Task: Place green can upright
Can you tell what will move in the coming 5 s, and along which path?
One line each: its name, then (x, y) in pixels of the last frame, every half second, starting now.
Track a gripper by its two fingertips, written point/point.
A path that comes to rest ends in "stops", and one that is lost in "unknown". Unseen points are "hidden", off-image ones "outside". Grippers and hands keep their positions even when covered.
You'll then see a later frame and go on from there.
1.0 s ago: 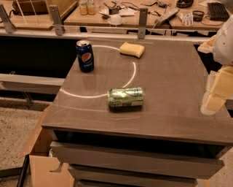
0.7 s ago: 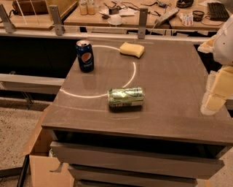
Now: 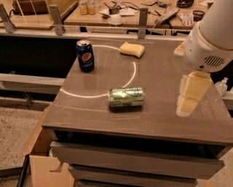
green soda can: (126, 97) (126, 97) (126, 97) (126, 97) (126, 97) (126, 96) (127, 92) (135, 84) (143, 76) (141, 79) (138, 82)
robot gripper: (182, 114)/(184, 90) (160, 114)/(161, 92) (144, 116)/(145, 94) (132, 119)/(133, 95) (123, 119)/(125, 95) (120, 110)/(122, 96) (121, 102)/(123, 89) (127, 92)/(130, 79) (133, 81)/(136, 69) (131, 82)/(135, 71) (130, 85)/(134, 75)

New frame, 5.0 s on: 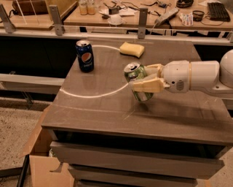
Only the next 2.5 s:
green soda can: (138, 82) (136, 86) (134, 88) (135, 89) (136, 89) (138, 89)
robot gripper: (130, 85)/(134, 75) (128, 89)/(133, 78) (127, 92)/(133, 81) (128, 93)/(133, 82) (136, 97)/(142, 75) (149, 102)/(155, 65)

